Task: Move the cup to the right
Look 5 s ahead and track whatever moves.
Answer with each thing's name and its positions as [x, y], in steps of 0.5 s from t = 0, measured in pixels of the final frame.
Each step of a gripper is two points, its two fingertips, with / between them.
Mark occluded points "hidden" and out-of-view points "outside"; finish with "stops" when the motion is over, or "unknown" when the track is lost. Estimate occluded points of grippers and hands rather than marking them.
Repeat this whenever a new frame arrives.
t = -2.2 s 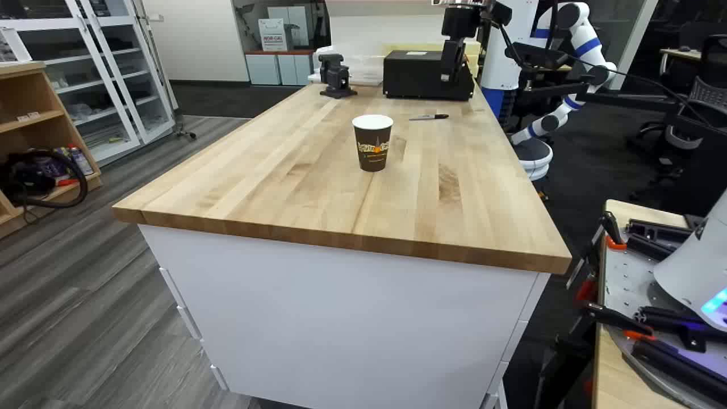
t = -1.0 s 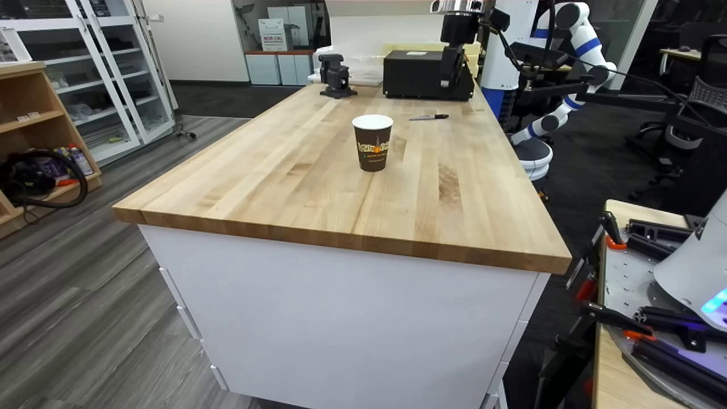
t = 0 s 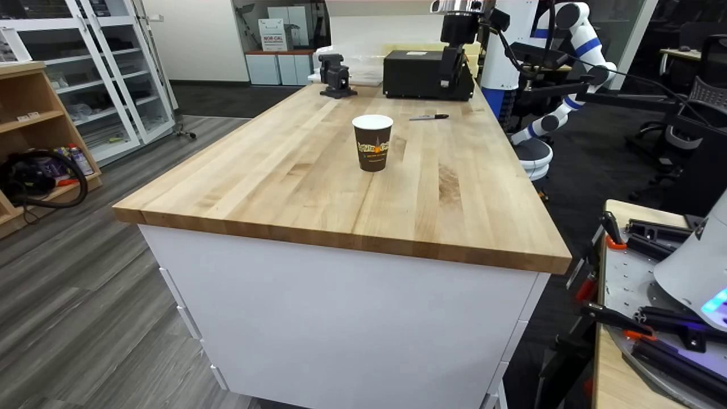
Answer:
gripper: [450, 94]/[444, 98] [450, 94]/[444, 98] [447, 96]/[441, 100] [439, 95]/[429, 99] [404, 88]/[384, 93] [407, 83]/[387, 85] [397, 97]/[377, 100] [390, 114]/[371, 116] [391, 111]/[373, 114] [389, 115]/[370, 120] [383, 120]/[371, 125]

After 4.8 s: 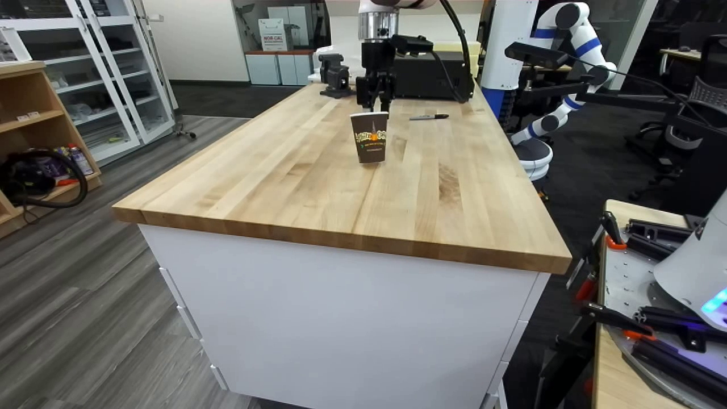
brown paper cup: [370, 136] [372, 132] [374, 131] [381, 118] [384, 106] [389, 101] [395, 97] [396, 95] [402, 100] stops
gripper: [384, 119]/[370, 123] [380, 123]/[374, 125] [376, 118]/[375, 119] [383, 101]/[382, 101] [388, 88]/[387, 88] [399, 85]/[398, 85] [407, 82]/[406, 82] [408, 79]/[407, 79] [410, 78]/[407, 79] [417, 77]/[400, 78] [409, 75]/[383, 78]

